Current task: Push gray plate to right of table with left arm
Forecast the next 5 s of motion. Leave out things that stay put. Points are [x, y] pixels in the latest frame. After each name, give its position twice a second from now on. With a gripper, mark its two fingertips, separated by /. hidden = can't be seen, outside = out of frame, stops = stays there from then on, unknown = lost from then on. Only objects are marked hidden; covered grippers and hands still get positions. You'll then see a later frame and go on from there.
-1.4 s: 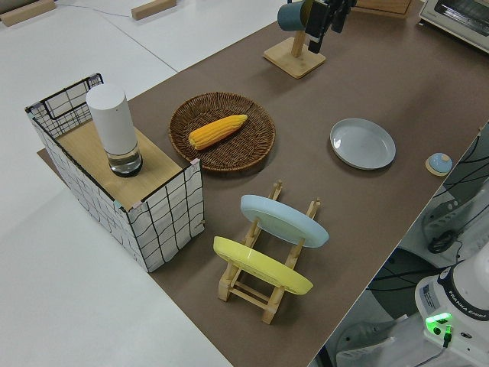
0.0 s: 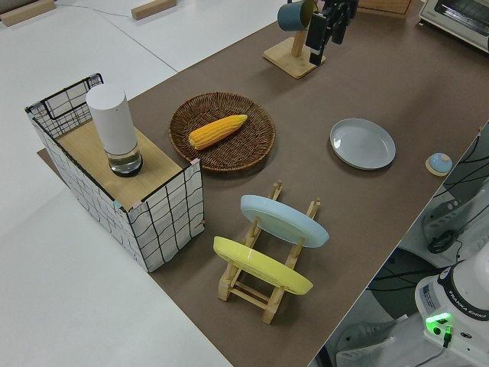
gray plate: [363, 144] [363, 144] [363, 144] [363, 144] [363, 144] [363, 144] [363, 141] [364, 136] [364, 131] [376, 118] [387, 106]
black robot gripper: [315, 64]/[337, 43] [314, 87]/[335, 66] [317, 116]/[336, 95] [327, 155]/[343, 132] [333, 165]/[346, 145] [338, 169]/[349, 152] [343, 166]/[351, 153] [348, 159]/[354, 150] [353, 153]/[356, 148] [367, 139]/[370, 135] [381, 126]/[383, 121]

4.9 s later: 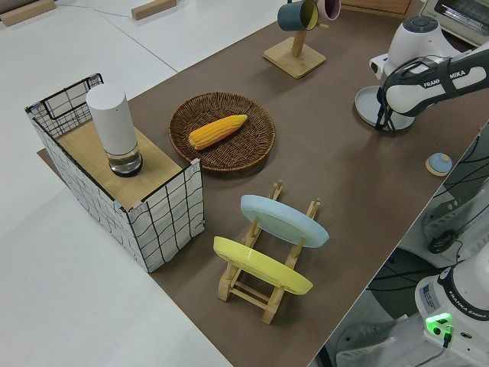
gray plate: [385, 108] [393, 99] [399, 93] [402, 89] [405, 85] stops
black robot gripper: [379, 128]/[381, 124] [387, 119]/[389, 115] [393, 113]/[395, 107] [396, 110]/[400, 101] [399, 108]/[405, 96] [401, 107]/[408, 92] [402, 109]/[409, 92] [387, 111]/[396, 91] [362, 111]/[375, 89] [349, 99]/[364, 76] [343, 78]/[360, 55]

